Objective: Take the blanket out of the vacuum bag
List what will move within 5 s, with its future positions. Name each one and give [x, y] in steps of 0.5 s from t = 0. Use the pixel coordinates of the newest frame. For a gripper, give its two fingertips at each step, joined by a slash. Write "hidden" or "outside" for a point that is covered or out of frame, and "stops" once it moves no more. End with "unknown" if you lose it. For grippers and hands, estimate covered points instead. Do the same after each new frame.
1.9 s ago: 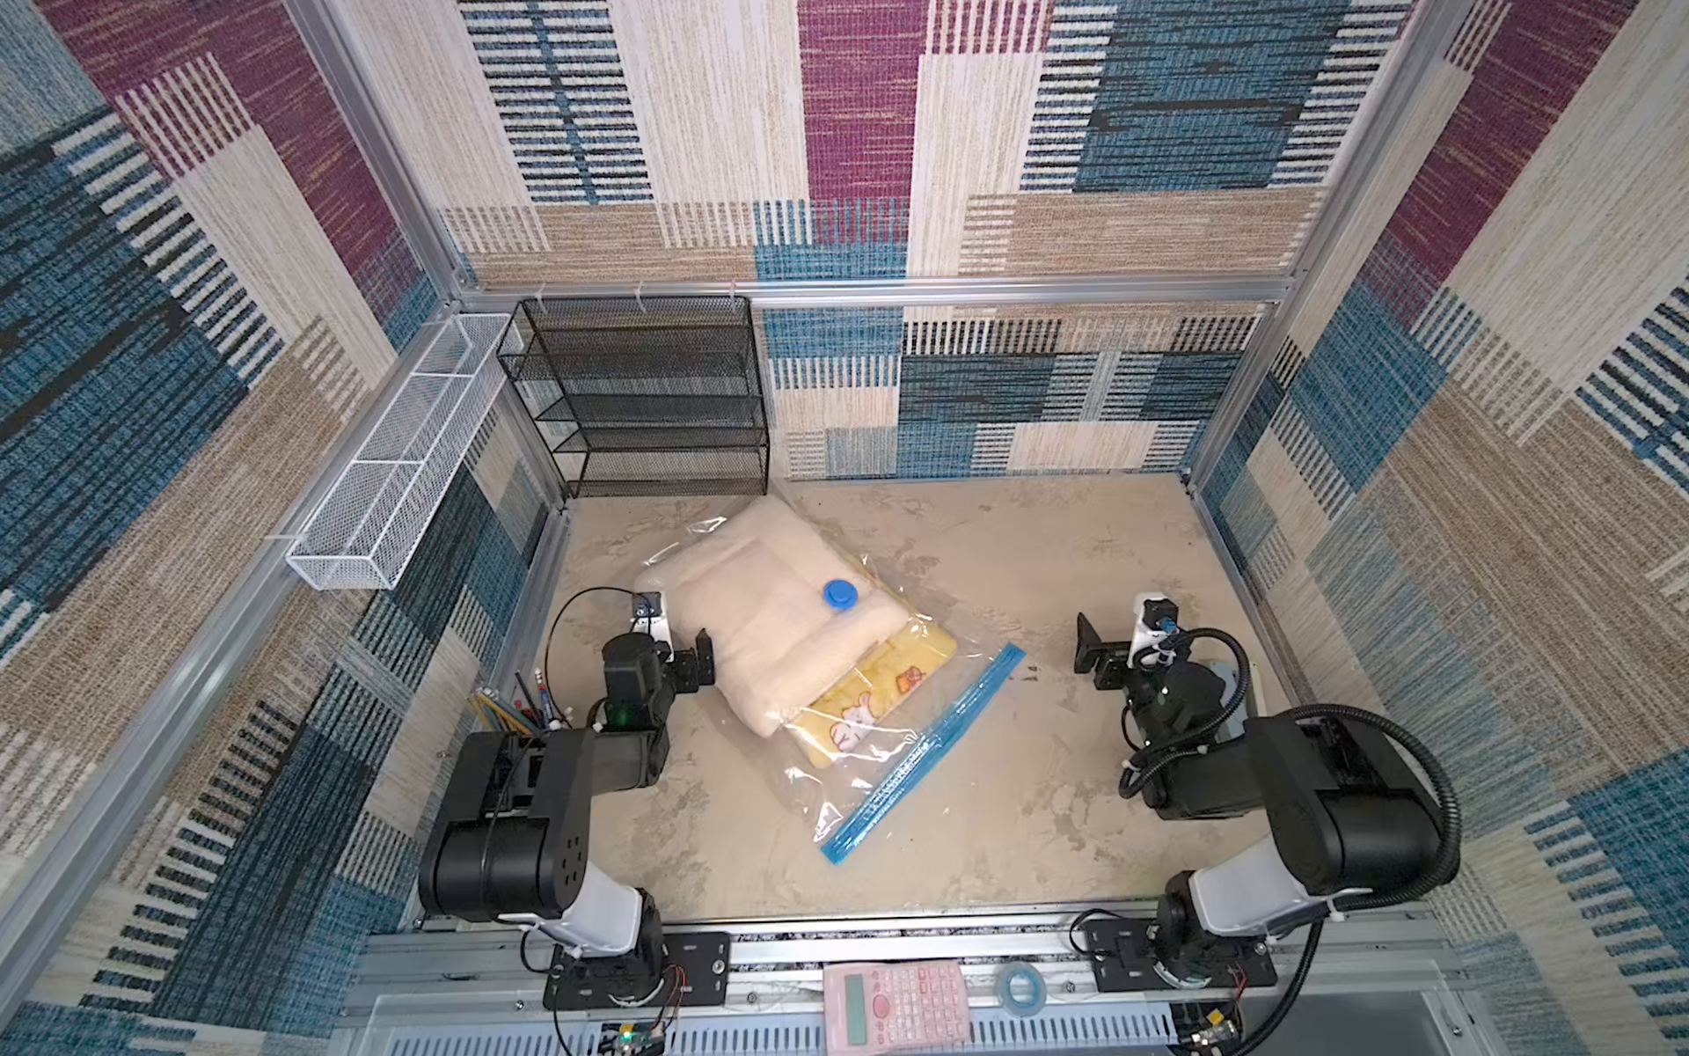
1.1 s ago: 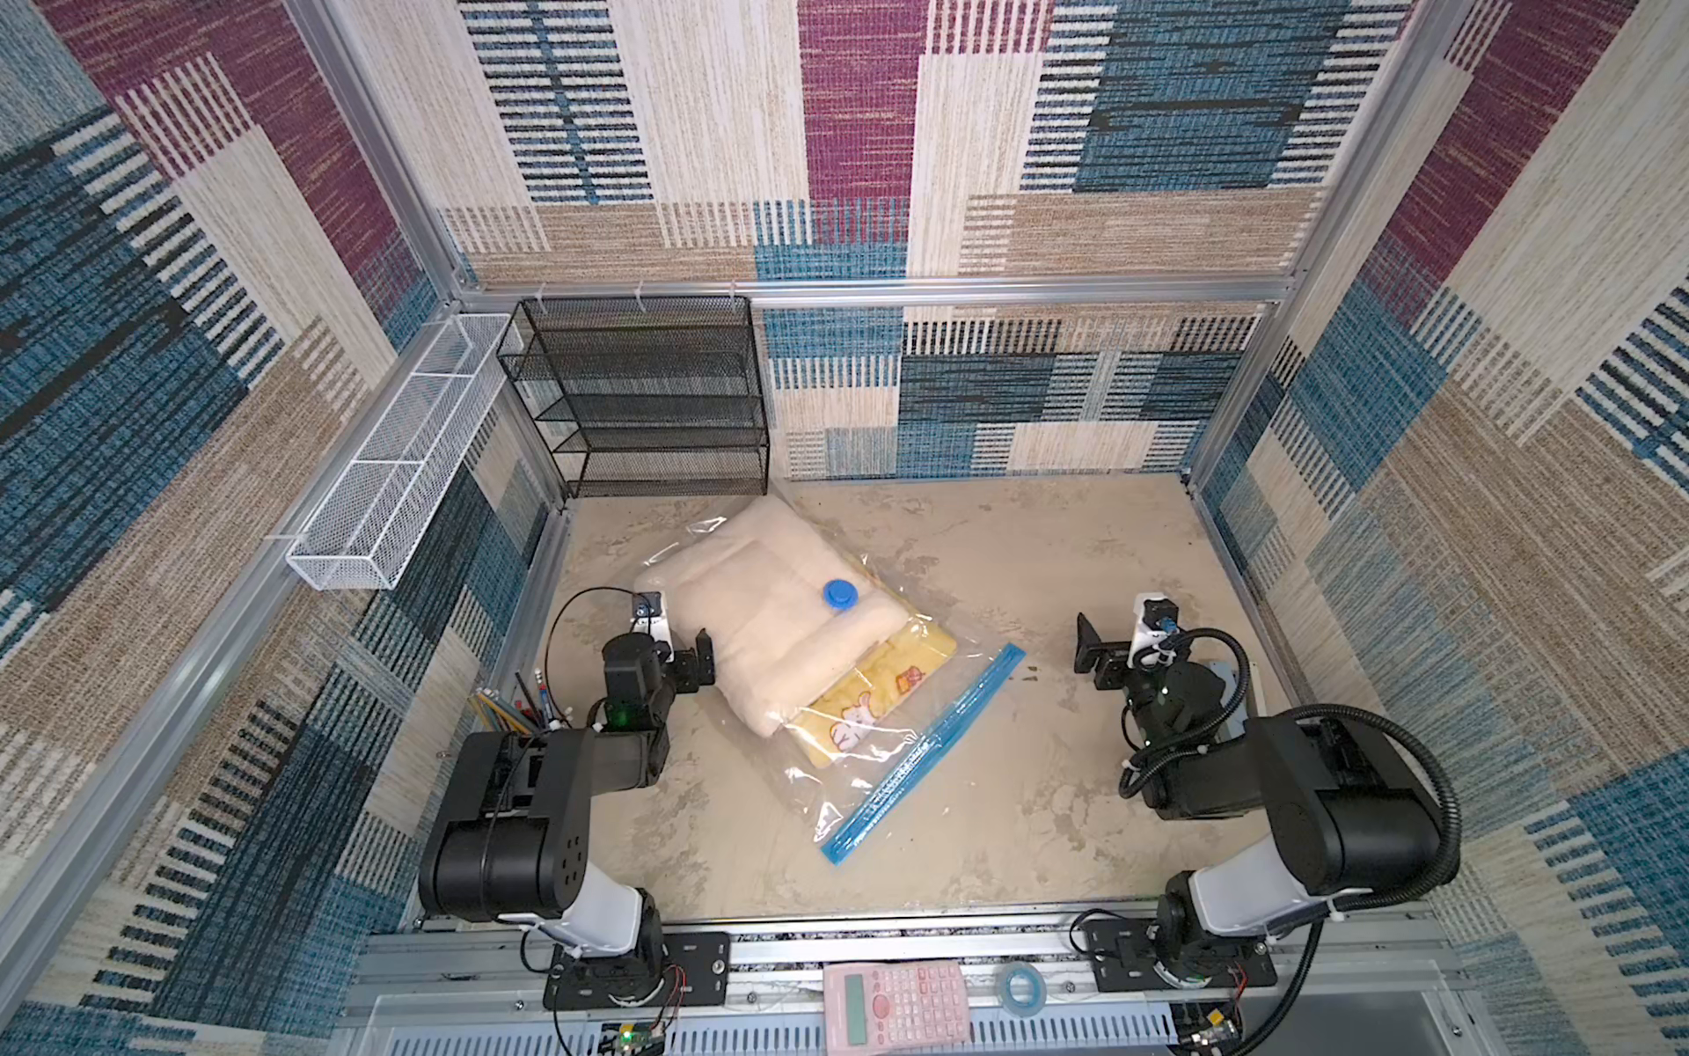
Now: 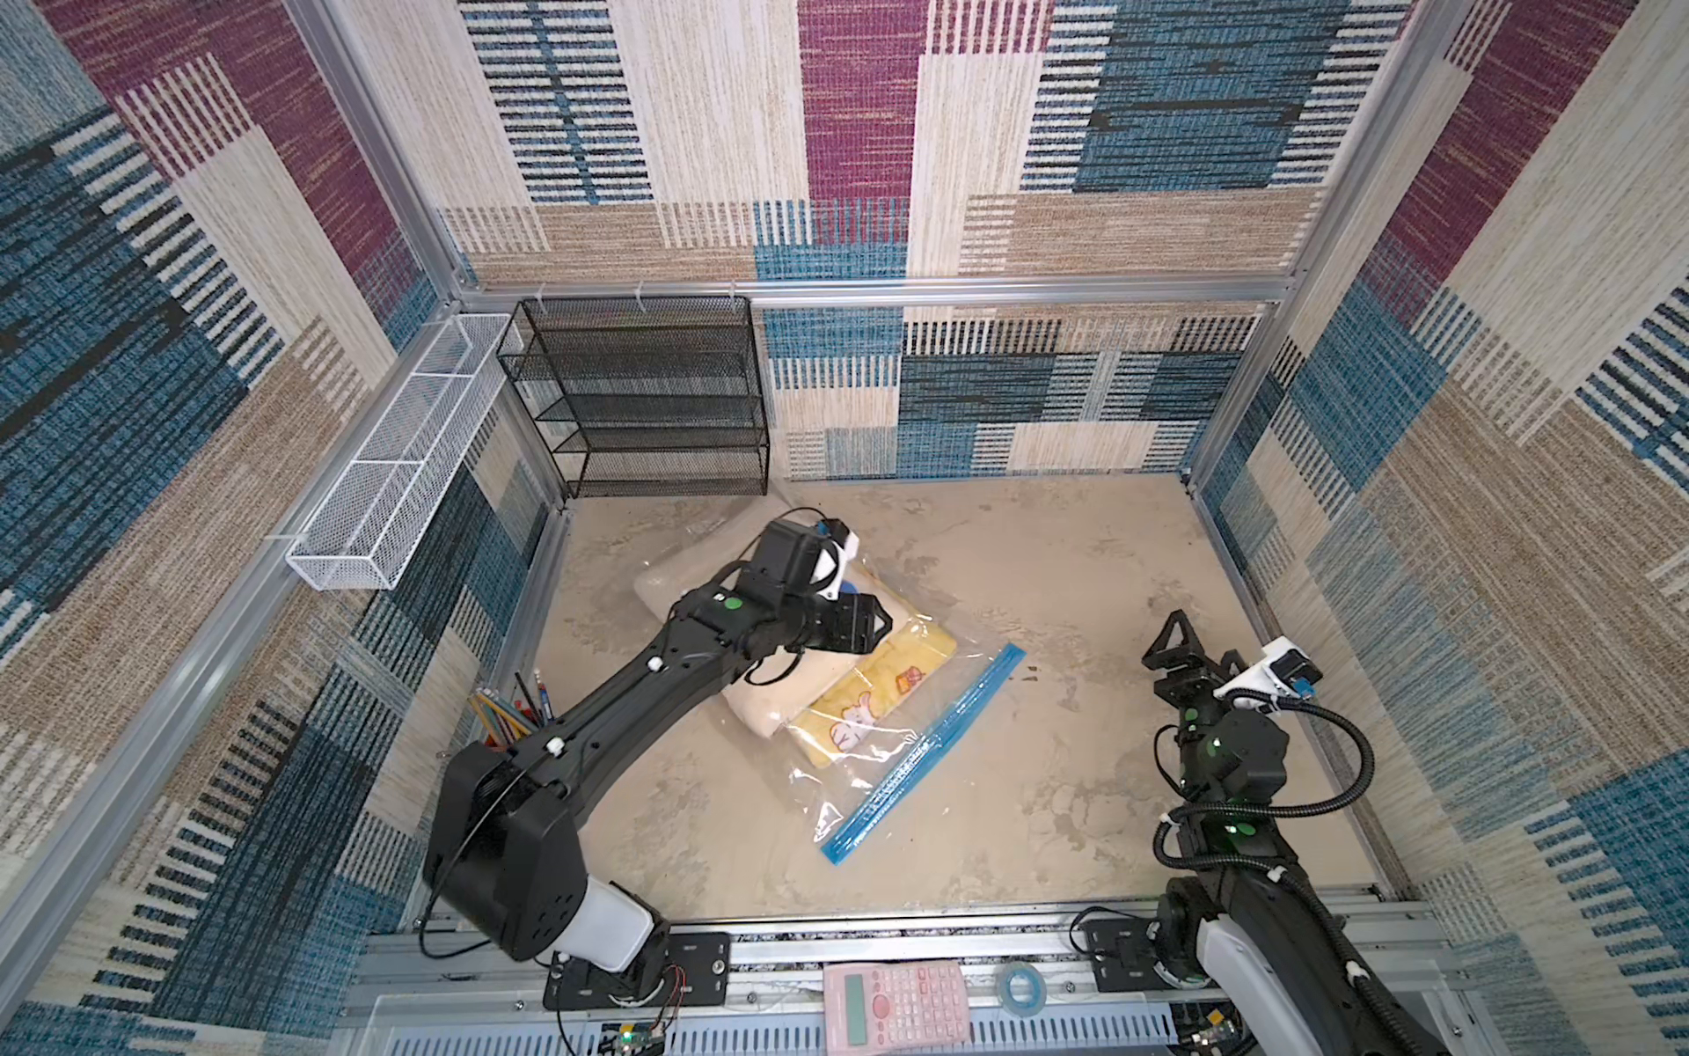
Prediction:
robot's left gripper: [846, 619]/[887, 622] [893, 745]/[931, 783] [922, 722]/[942, 758] [923, 713]/[927, 720] [906, 696]/[907, 698] [892, 667]/[894, 668] [900, 657]/[902, 657] [904, 644]/[906, 645] [900, 634]/[902, 635] stops
robot's right gripper: [1175, 613]/[1226, 651] [1147, 632]/[1198, 669] [1143, 637]/[1193, 675] [1142, 638]/[1191, 675] [1135, 637]/[1184, 673] [1089, 618]/[1128, 638] [1018, 618]/[1037, 622] [950, 665]/[955, 666] [952, 676]/[973, 684] [947, 696]/[969, 709] [941, 701]/[942, 701]

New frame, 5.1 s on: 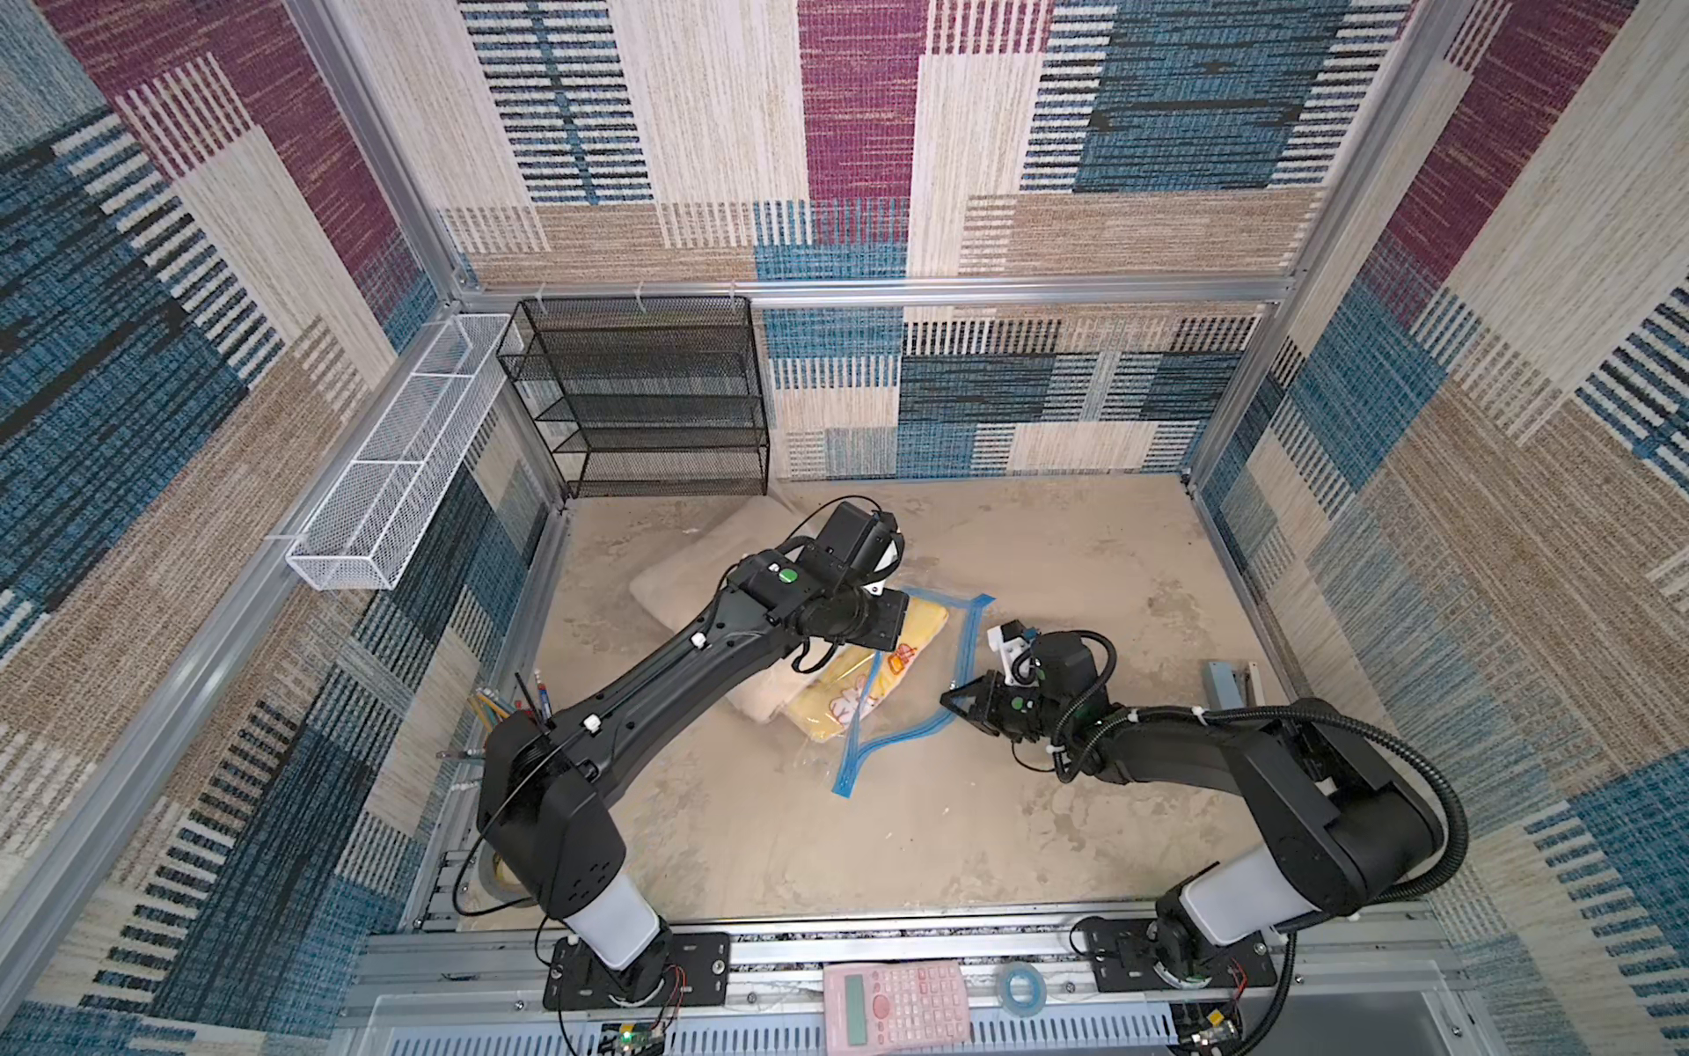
clear vacuum bag with blue zipper: [808, 628] [802, 617] [802, 614] [803, 620] [805, 628] [805, 628] [803, 628] [797, 628] [782, 632] [762, 638] [751, 644]
yellow cartoon-print blanket: [821, 631] [821, 628] [821, 626] [821, 630] [823, 636] [823, 636] [821, 636] [815, 636] [804, 641] [788, 650] [779, 657]
beige folded blanket: [765, 605] [765, 605] [765, 605] [765, 605] [765, 607] [765, 607] [762, 607] [755, 607] [739, 615] [718, 628] [707, 640]
robot's left gripper: [888, 621]/[890, 622] [855, 591]/[858, 592] [835, 585]/[837, 586] [861, 599]/[863, 600] [887, 613]/[889, 614] [892, 615]/[894, 616] [896, 618]/[898, 618] [900, 617]/[902, 617] [906, 619]/[908, 620] stops
robot's right gripper: [941, 700]/[943, 701] [957, 698]/[958, 699] [954, 686]/[955, 687] [953, 680]/[967, 682] [958, 667]/[972, 669] [907, 664]/[918, 675] [873, 655]/[883, 671] [855, 642]/[865, 660] [836, 634]/[845, 651] [815, 637]/[824, 651] [810, 647]/[811, 648]

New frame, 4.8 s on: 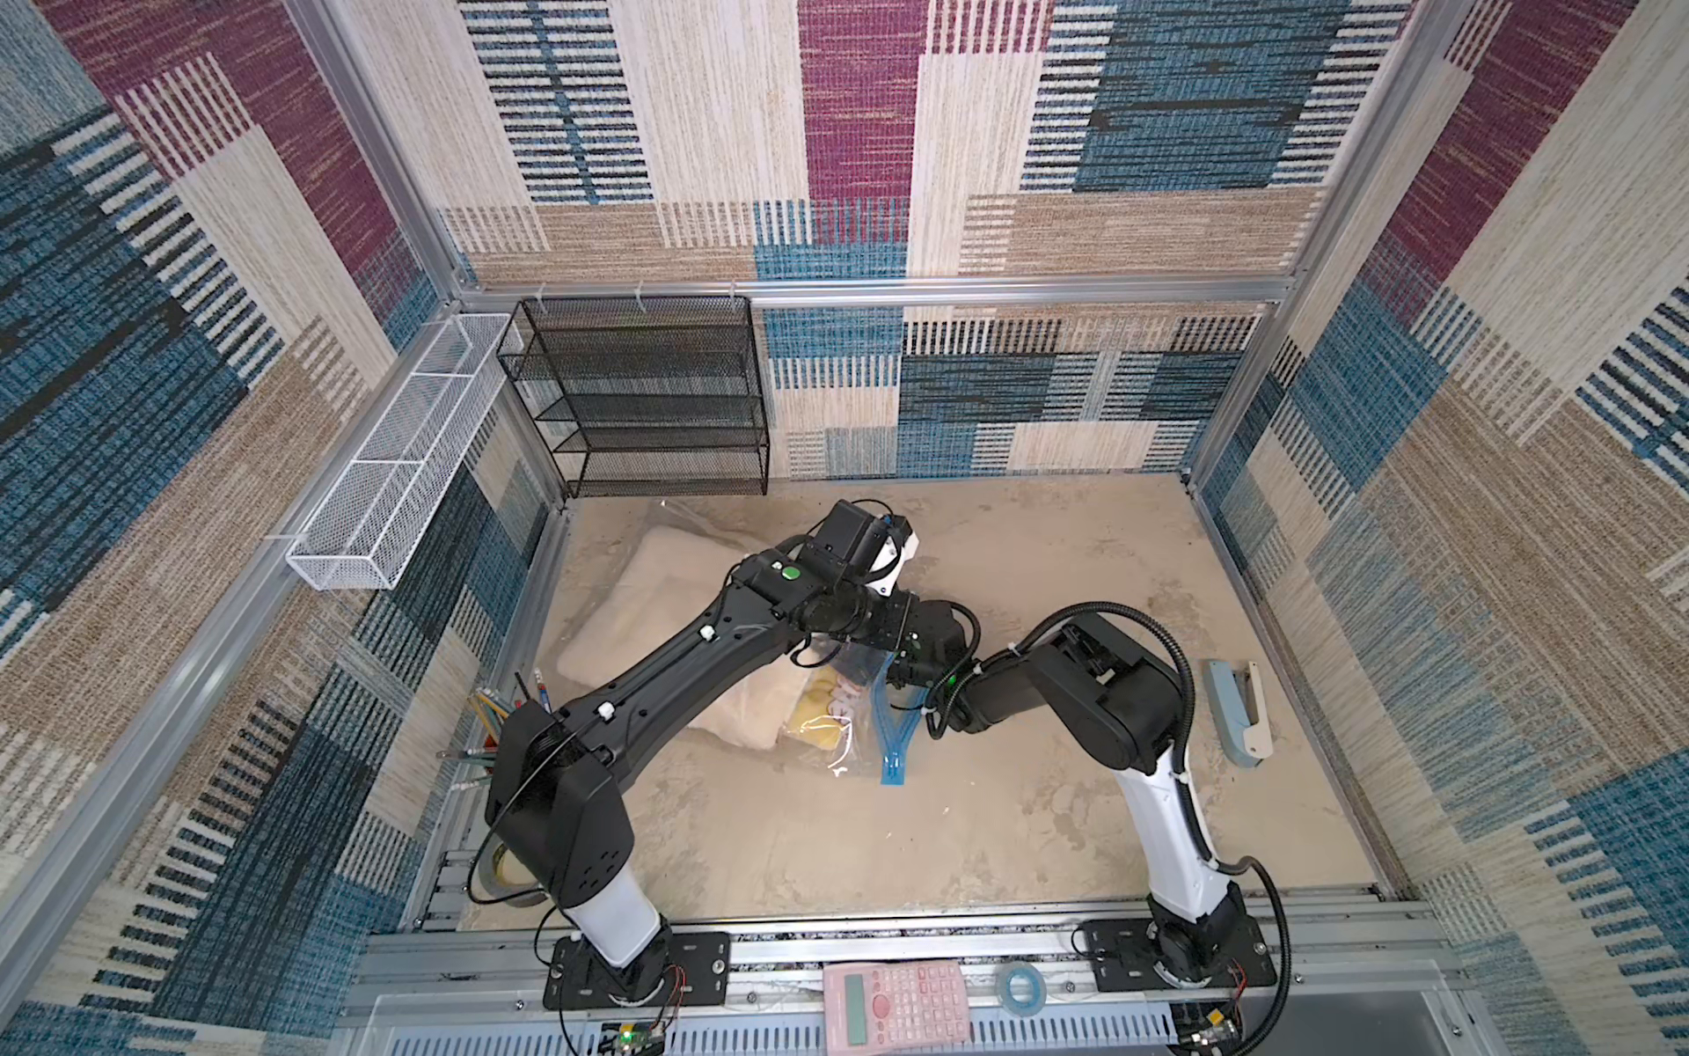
clear vacuum bag with blue zipper: [749, 642] [753, 648] [758, 653] [768, 654] [773, 655] [773, 655] [773, 655] [765, 657] [775, 632] [791, 601] [817, 552]
yellow cartoon-print blanket: [778, 655] [780, 660] [786, 663] [800, 663] [808, 663] [812, 663] [813, 663] [804, 665] [817, 632] [835, 590] [856, 524]
beige folded blanket: [705, 636] [711, 646] [721, 653] [737, 656] [747, 657] [747, 659] [747, 660] [738, 660] [747, 640] [760, 615] [793, 574]
robot's left gripper: [911, 629]/[913, 629] [909, 625]/[911, 626] [898, 618]/[900, 619] [893, 617]/[895, 617] [890, 617]/[892, 618] [890, 618]/[892, 618] [891, 619]/[893, 620] [891, 620]/[892, 620] [875, 607]/[877, 608] [854, 574]/[856, 575] [842, 475]/[845, 475]
robot's right gripper: [810, 643]/[815, 651] [812, 649]/[813, 650] [831, 641]/[831, 641] [852, 629]/[853, 630] [869, 630]/[869, 631] [885, 634]/[898, 642] [912, 661]/[931, 668] [883, 661]/[897, 668] [877, 613]/[878, 613] [870, 545]/[871, 545] [850, 422]/[851, 422]

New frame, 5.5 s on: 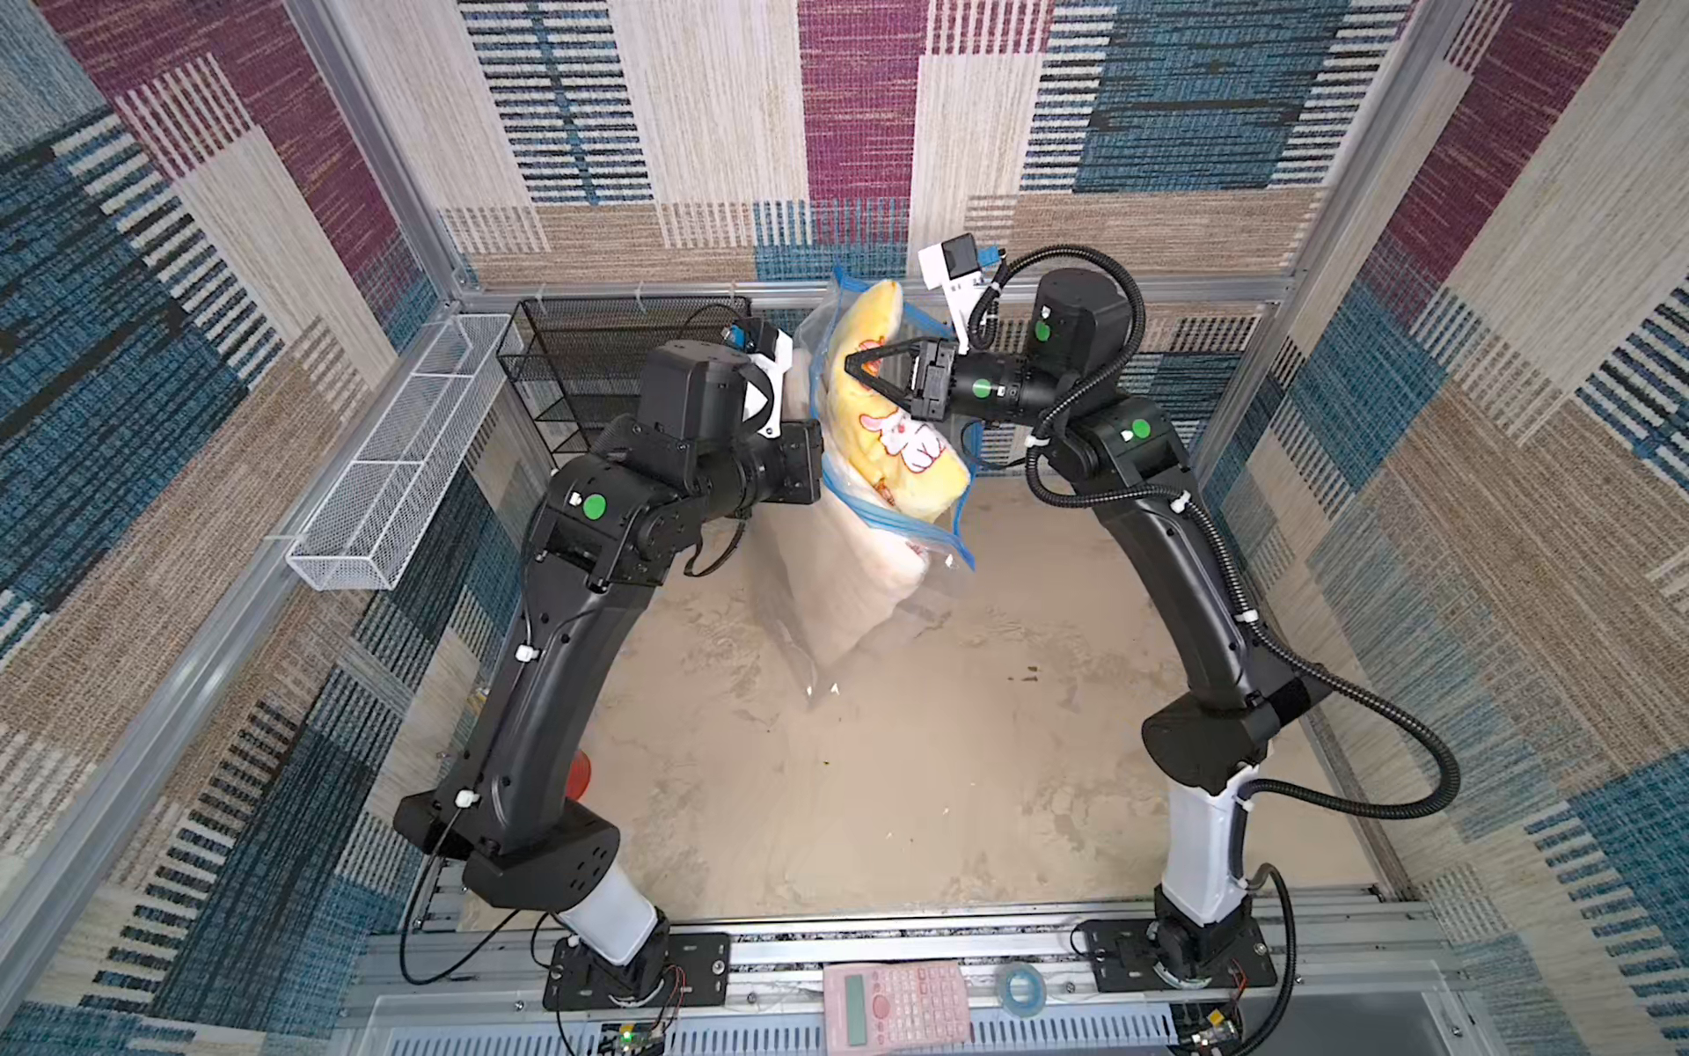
clear vacuum bag with blue zipper: [850, 491] [845, 502] [840, 527] [829, 571] [800, 612] [746, 643] [713, 653] stops
yellow cartoon-print blanket: [879, 444] [889, 440] [915, 453] [948, 499] [952, 569] [931, 633] [905, 647] [887, 642] [968, 627] [1023, 613] [1044, 572]
beige folded blanket: [839, 523] [841, 536] [842, 549] [821, 586] [791, 619] [729, 643] [693, 653] stops
robot's left gripper: [818, 444]/[821, 444] [819, 446]/[821, 446] [847, 472]/[849, 472] [879, 526]/[881, 526] [871, 594]/[873, 594] [831, 618]/[833, 618] [790, 639]/[792, 640] [759, 645]/[761, 645] [755, 644]/[757, 644] [760, 643]/[762, 642] [775, 629]/[777, 629]
robot's right gripper: [846, 363]/[847, 363] [862, 354]/[864, 354] [894, 334]/[896, 333] [964, 379]/[967, 379] [994, 460]/[997, 460] [992, 549]/[995, 549] [977, 590]/[979, 590] [976, 594]/[979, 594] [1065, 564]/[1068, 564] [1100, 548]/[1103, 549] [1130, 516]/[1133, 517]

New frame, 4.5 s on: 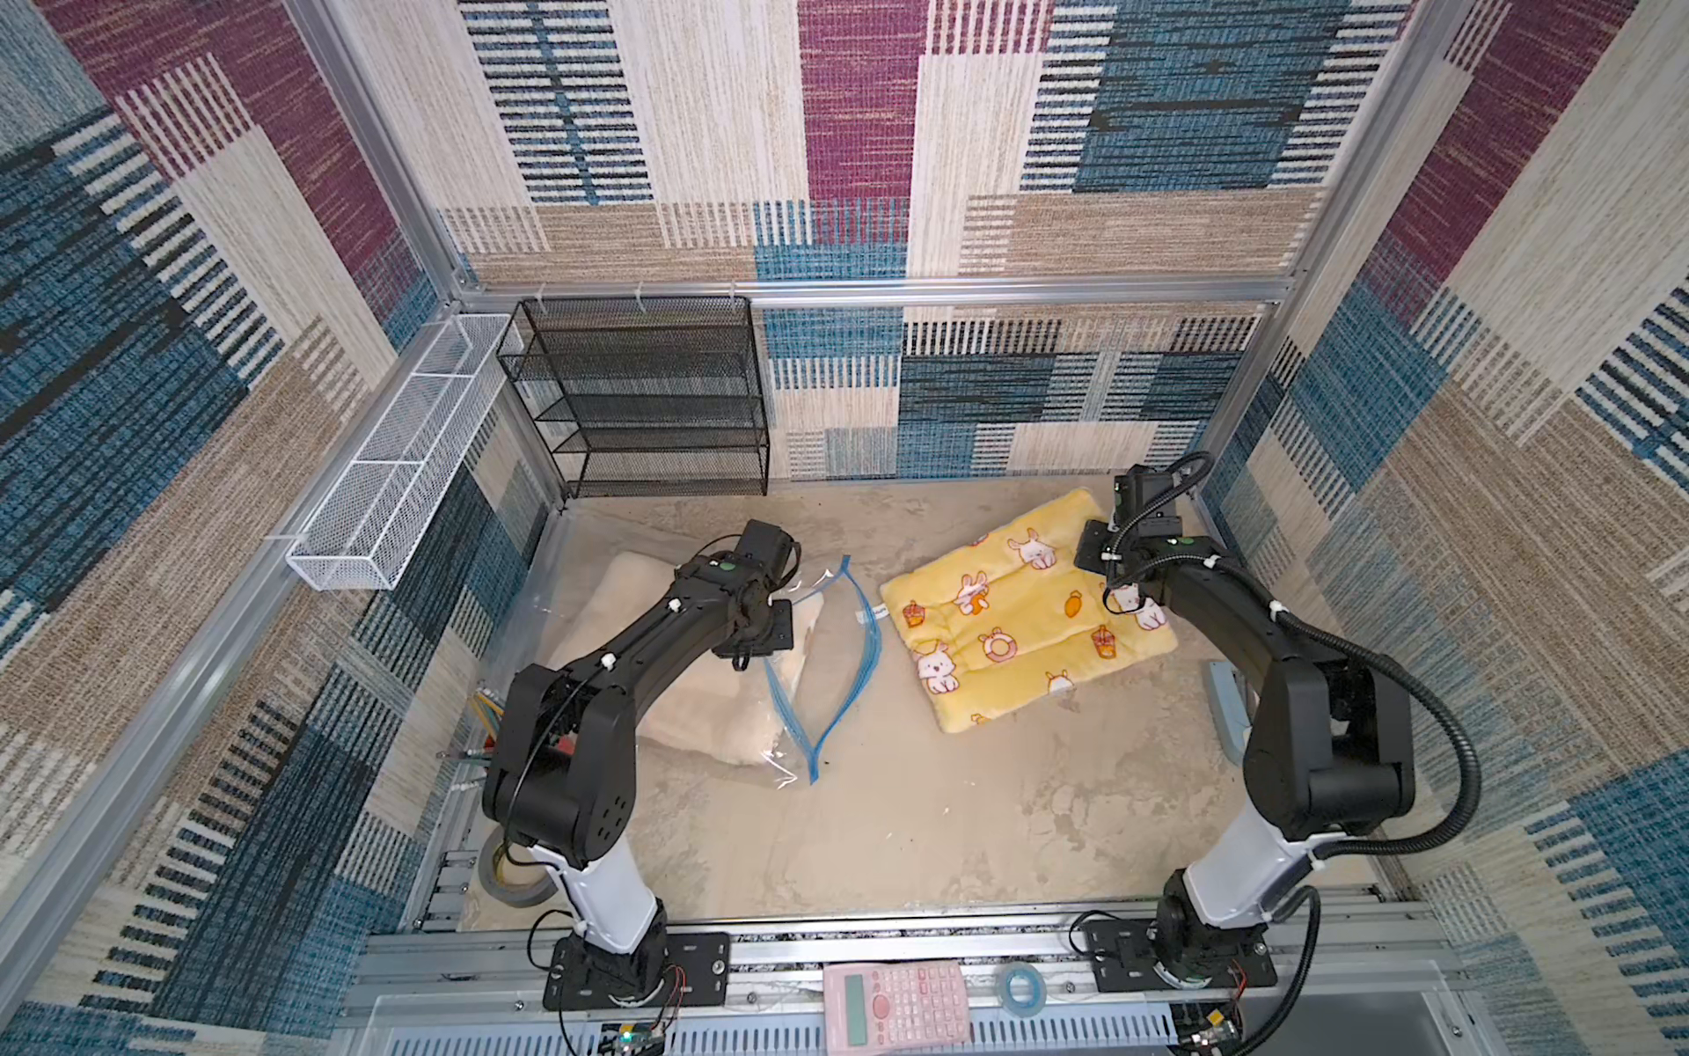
yellow cartoon-print blanket: [1027, 612] [1045, 569] [1051, 545] [1050, 543] [1050, 545] [1050, 546] [1042, 531] stops
robot's left gripper: [761, 643]/[763, 642] [777, 629]/[779, 629] [786, 629]/[788, 629] [805, 632]/[807, 632] [809, 637]/[811, 636] [813, 642]/[815, 641] stops
robot's right gripper: [1100, 547]/[1103, 548] [1132, 514]/[1135, 516] [1127, 512]/[1129, 513] [1127, 498]/[1137, 505] [1138, 491]/[1164, 509] [1065, 561]/[1091, 576] [1036, 567]/[1059, 580] [1033, 567]/[1056, 579] [1036, 565]/[1061, 579] [1028, 575]/[1052, 590] [973, 673]/[992, 679]

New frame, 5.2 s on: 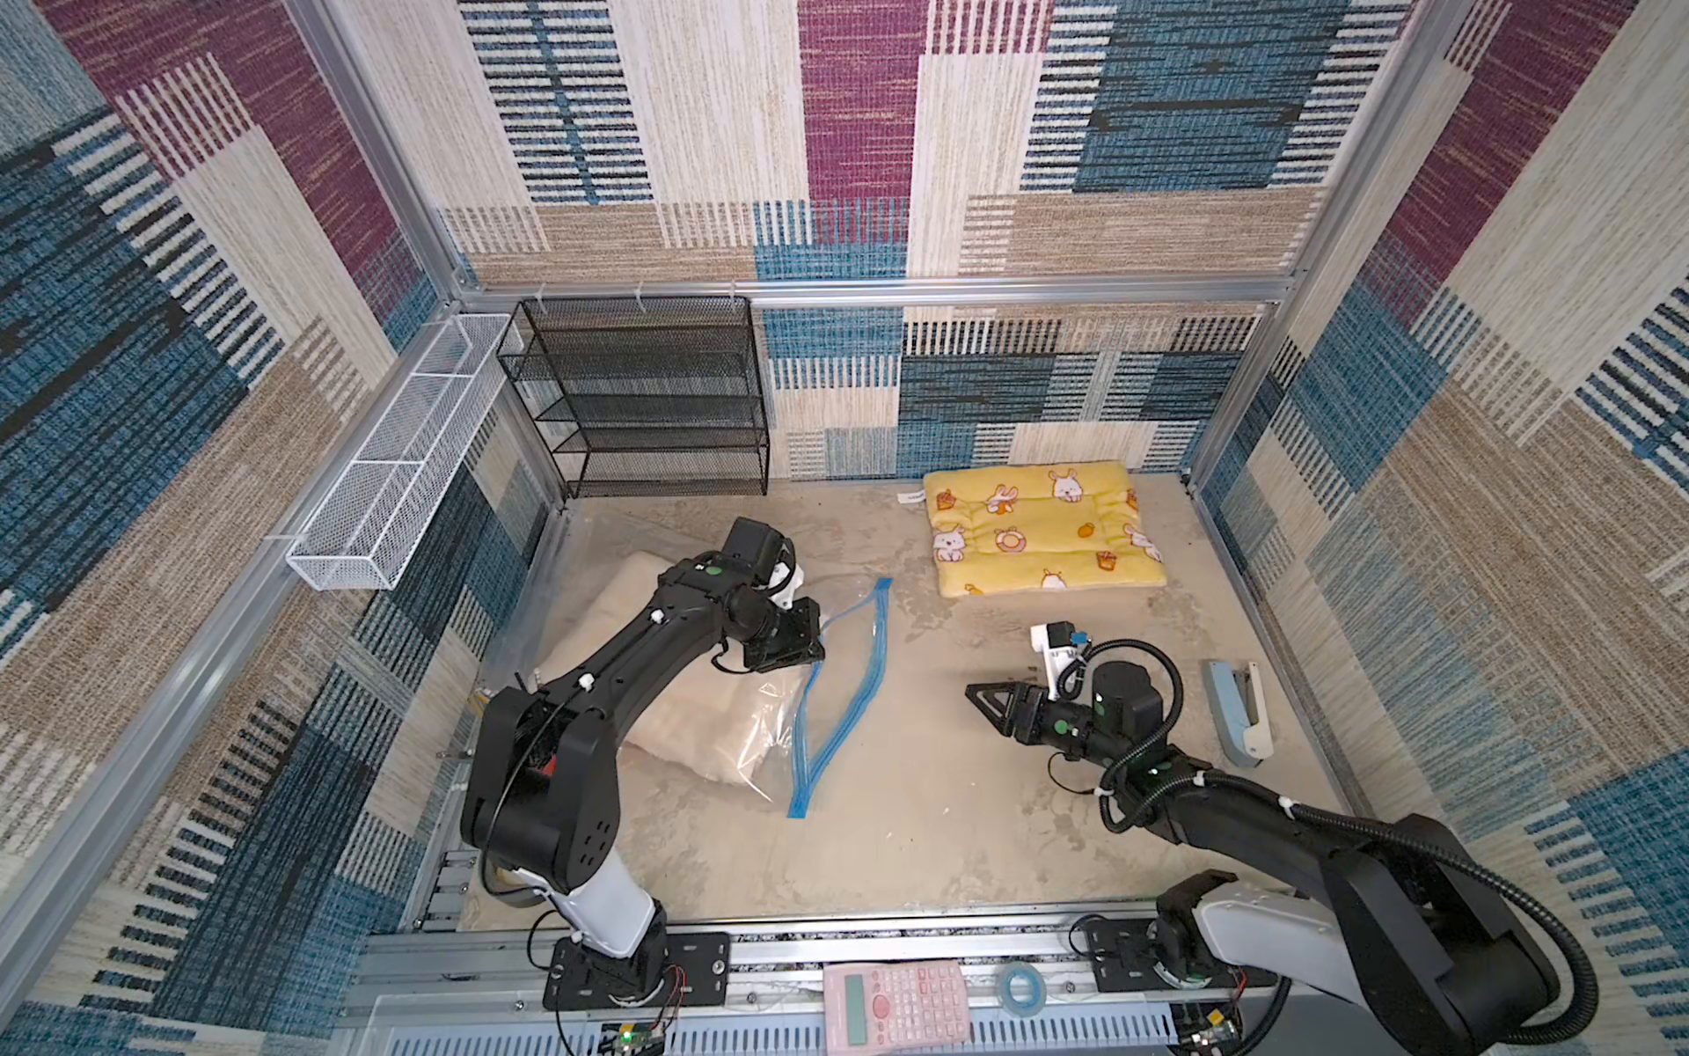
robot's right gripper: [967, 691]/[983, 693] [915, 693]/[928, 689] [848, 666]/[863, 669] [812, 671]/[830, 679] [795, 681]/[813, 690] [777, 683]/[794, 691] stops

